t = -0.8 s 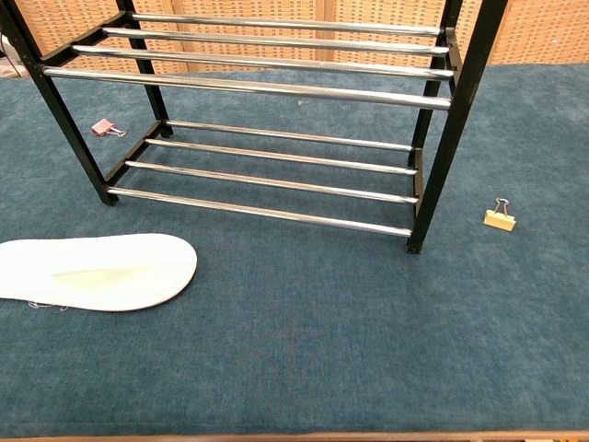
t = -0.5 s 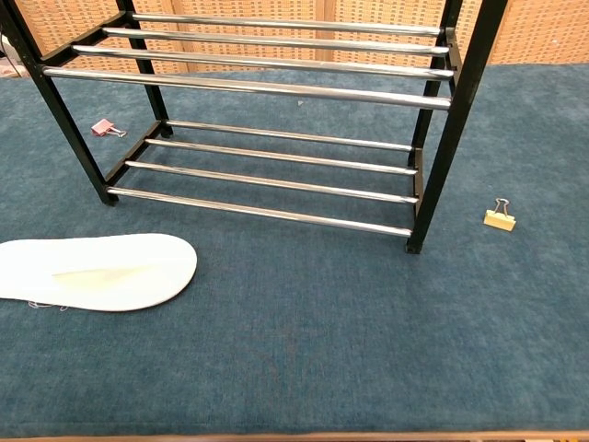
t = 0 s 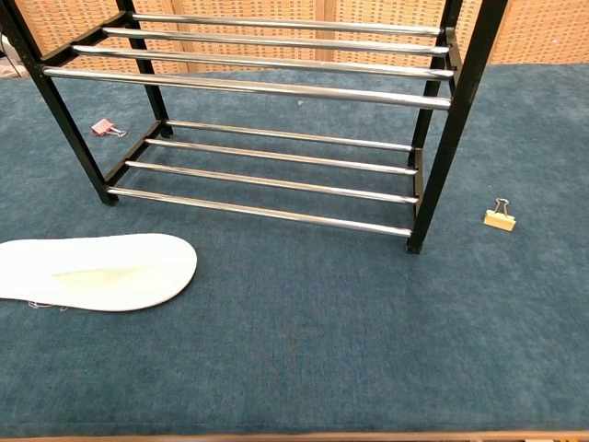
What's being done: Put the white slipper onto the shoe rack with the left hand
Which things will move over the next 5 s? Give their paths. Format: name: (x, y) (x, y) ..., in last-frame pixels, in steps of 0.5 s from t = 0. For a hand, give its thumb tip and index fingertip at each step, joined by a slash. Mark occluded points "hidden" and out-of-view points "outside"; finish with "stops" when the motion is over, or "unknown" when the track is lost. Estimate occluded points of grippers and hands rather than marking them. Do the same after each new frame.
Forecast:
white slipper: (79, 272) (79, 272) (79, 272) (79, 272) (78, 276) (76, 271) (78, 246) (98, 228) (120, 212) (140, 192) (159, 176)
left five-fingered robot hand: outside (0, 230)/(33, 152) (40, 262)/(131, 185) (71, 271)/(160, 210) (90, 274)/(151, 244) (91, 264)/(126, 254) (87, 235)/(125, 221) (119, 213)/(152, 199) (151, 191)/(177, 179) (173, 168)/(193, 157) (193, 149)/(207, 138)

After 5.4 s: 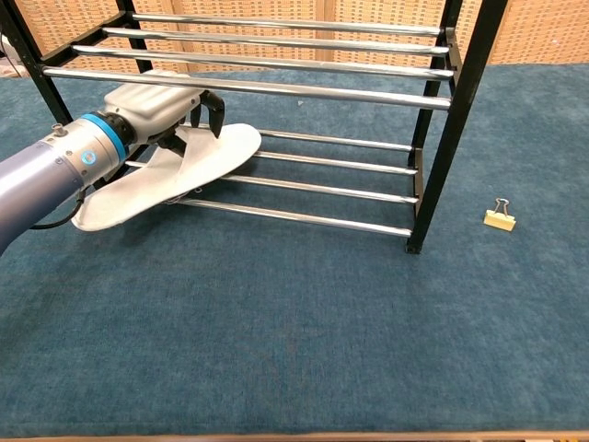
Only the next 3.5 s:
white slipper: (169, 175) (179, 162) (175, 166) stops
left five-fingered robot hand: (204, 147)/(217, 137) (210, 135)/(221, 122) (206, 134)/(213, 119) (198, 141)/(222, 80) (190, 150)/(220, 90) (201, 170)/(241, 104) (209, 206)/(266, 136) (176, 243)/(255, 165)

